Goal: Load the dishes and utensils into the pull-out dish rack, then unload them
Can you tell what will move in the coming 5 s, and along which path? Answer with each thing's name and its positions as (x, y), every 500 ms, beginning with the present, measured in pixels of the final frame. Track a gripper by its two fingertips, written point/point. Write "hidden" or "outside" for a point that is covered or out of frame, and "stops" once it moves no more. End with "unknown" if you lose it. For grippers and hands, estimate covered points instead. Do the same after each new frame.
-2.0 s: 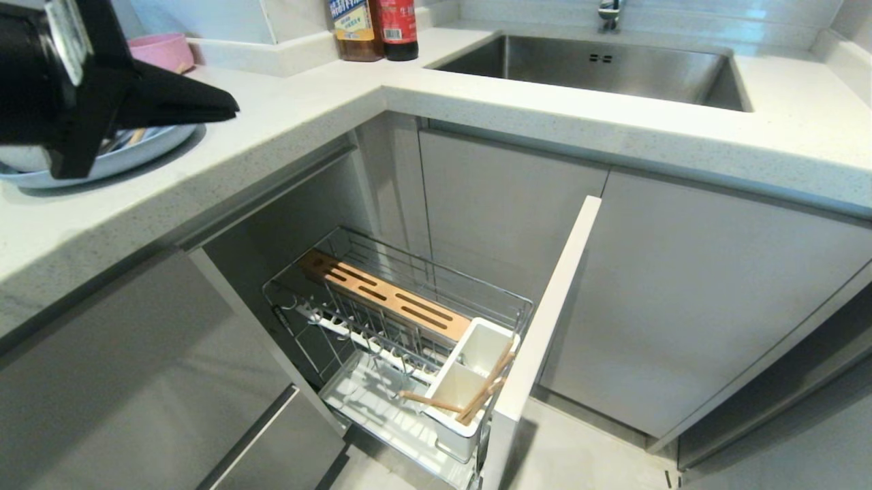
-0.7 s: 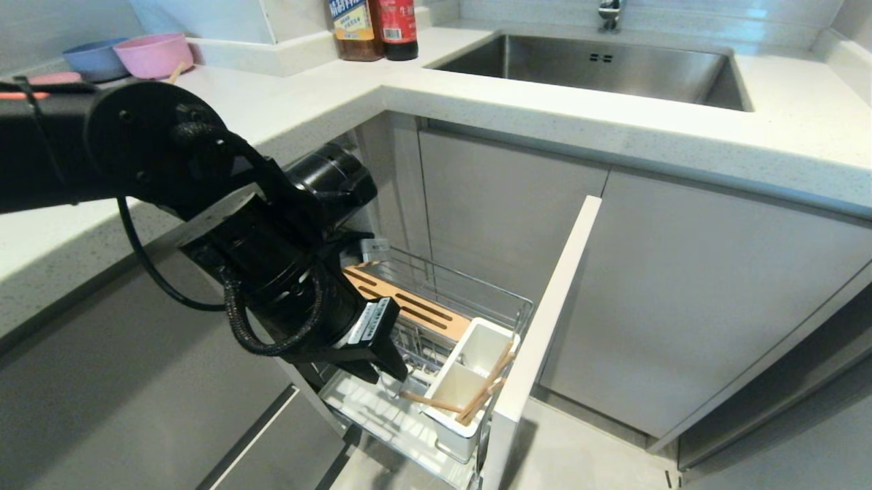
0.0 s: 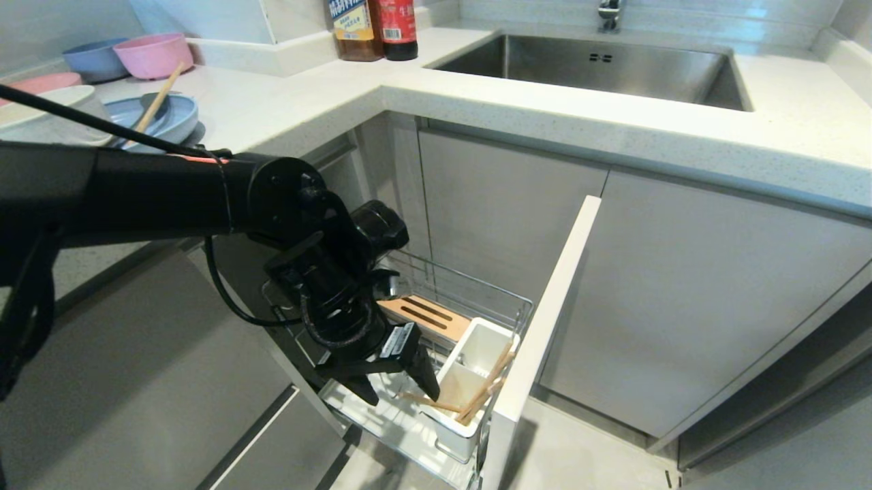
wooden chopstick: (435, 404) (435, 404) (436, 405) (437, 405) (437, 402) (433, 391) (424, 376) (359, 367) (262, 269) (141, 52) (72, 11)
robot's left gripper: (376, 406)/(436, 405) (383, 426)/(451, 423) (386, 432)/(456, 429) (409, 436)/(432, 435) (423, 441)/(429, 440) (413, 444)/(420, 443) (388, 425)/(395, 425) (311, 437)/(319, 437) (216, 367)/(222, 366) (96, 96)/(99, 89) (96, 62)/(104, 58)

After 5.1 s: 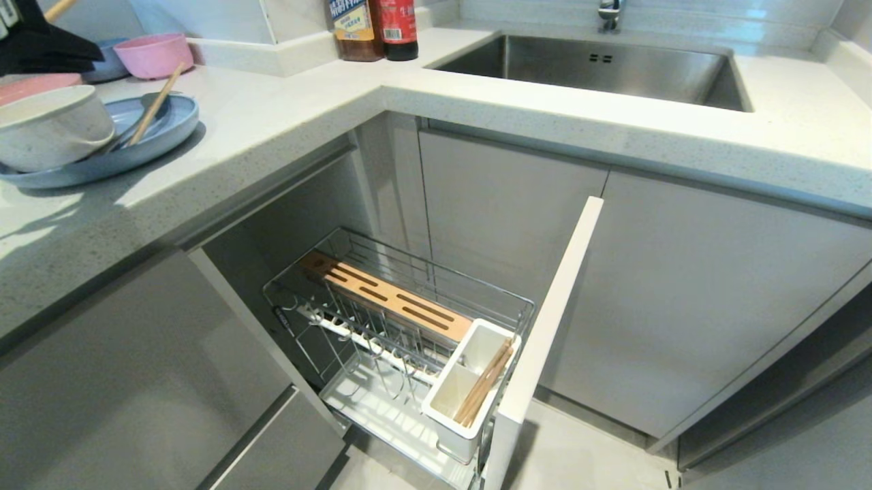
wooden chopstick: (63, 5) (125, 53) (144, 80) (152, 93) (154, 95) (151, 99) (149, 107) (147, 109) (147, 109) (147, 109) hidden
robot's left gripper: (108, 71)/(115, 68) (154, 124)/(161, 122) (167, 137)/(174, 135) (177, 152)/(184, 150) (174, 152)/(180, 150) (162, 151)/(183, 144) (137, 149)/(194, 127) (137, 141)/(204, 103) (115, 127)/(163, 97) (169, 98)/(170, 97) (360, 106)/(361, 104)

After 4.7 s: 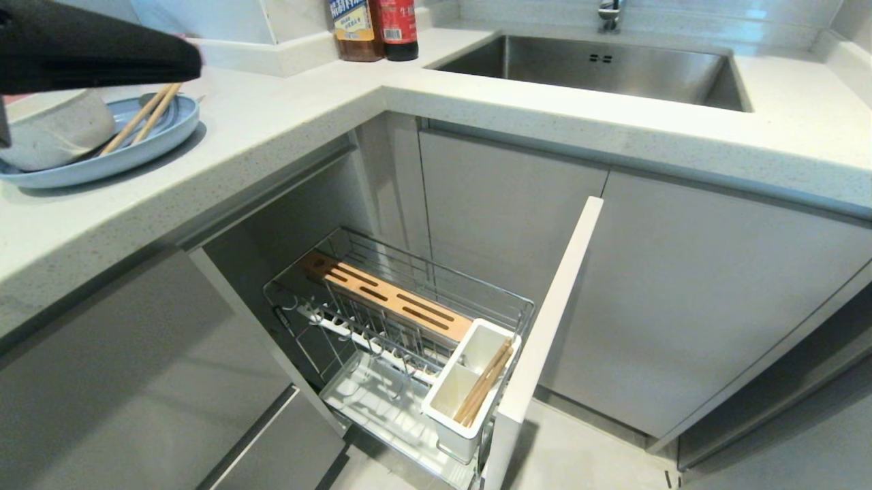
pull-out dish rack drawer: (433, 346) (433, 346) (433, 346) (433, 346) (433, 346) (420, 340) (399, 332) (366, 315) (338, 298) (320, 287) (309, 280)
robot's left gripper: (217, 81)/(218, 80) (421, 120)/(422, 119) (577, 267)/(579, 267) (593, 334)/(595, 335) (583, 342)/(585, 343) (561, 325)/(562, 326) (521, 295)/(523, 295) (456, 258)/(457, 258) (377, 226)/(378, 227) (323, 220)/(324, 220) (330, 221)/(331, 221)

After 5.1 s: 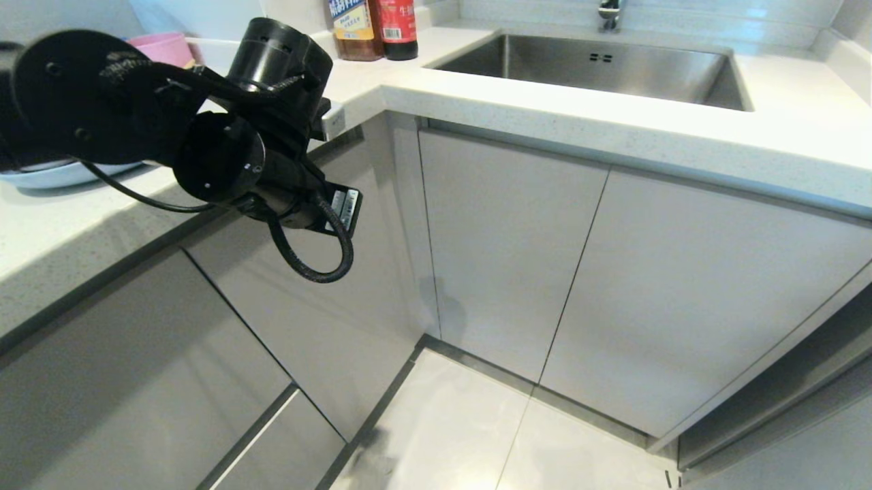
wooden chopstick: (147, 109) (147, 109) (147, 109) (147, 109) (147, 109) (147, 109) (149, 110) (168, 122) (213, 154) (242, 181) (265, 204)
pull-out dish rack drawer: (308, 279) (308, 279) (308, 279) (308, 279) (308, 279) (308, 279) (309, 280) (317, 290) (334, 313) (345, 338) (354, 358)
robot's left gripper: (332, 221)/(333, 221) (311, 175)/(313, 175) (8, 72)/(9, 72) outside outside outside outside stops

